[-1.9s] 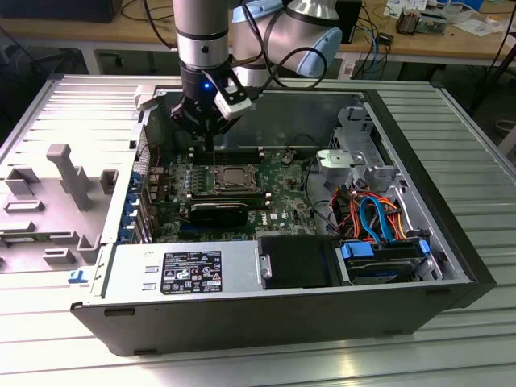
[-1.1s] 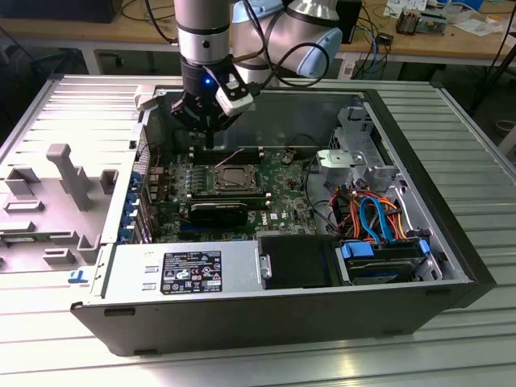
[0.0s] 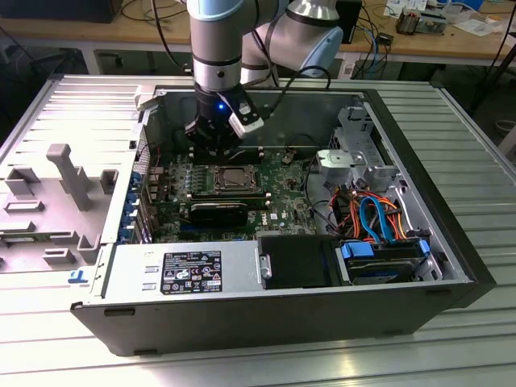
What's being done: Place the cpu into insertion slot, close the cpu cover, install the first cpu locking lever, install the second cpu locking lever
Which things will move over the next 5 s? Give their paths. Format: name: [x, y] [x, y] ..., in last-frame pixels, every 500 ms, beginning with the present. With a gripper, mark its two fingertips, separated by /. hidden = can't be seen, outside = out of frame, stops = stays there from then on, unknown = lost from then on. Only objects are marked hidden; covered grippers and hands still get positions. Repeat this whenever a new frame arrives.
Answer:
gripper: [221, 163]/[220, 163] [223, 164]/[223, 164] [226, 165]/[226, 165] [230, 165]/[229, 166] [232, 166]/[231, 166] [237, 166]/[237, 166] [244, 166]/[244, 166] [246, 166]/[246, 166] [247, 162]/[246, 162] [244, 158]/[244, 158] [234, 158]/[233, 158]

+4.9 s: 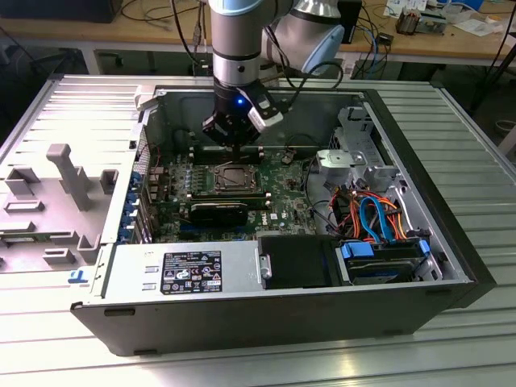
gripper: [236, 158]/[235, 158] [224, 158]/[224, 158] [222, 159]/[222, 159] [222, 160]/[222, 160] [222, 159]/[222, 159] [222, 160]/[222, 160] [223, 161]/[222, 161] [223, 162]/[223, 162] [226, 163]/[225, 163] [228, 164]/[227, 164] [231, 164]/[230, 165]

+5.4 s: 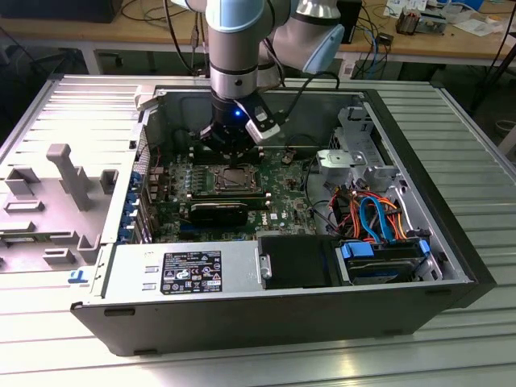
gripper: [233, 165]/[233, 165] [237, 166]/[236, 166] [240, 166]/[240, 166] [245, 166]/[244, 166] [239, 164]/[238, 164] stops

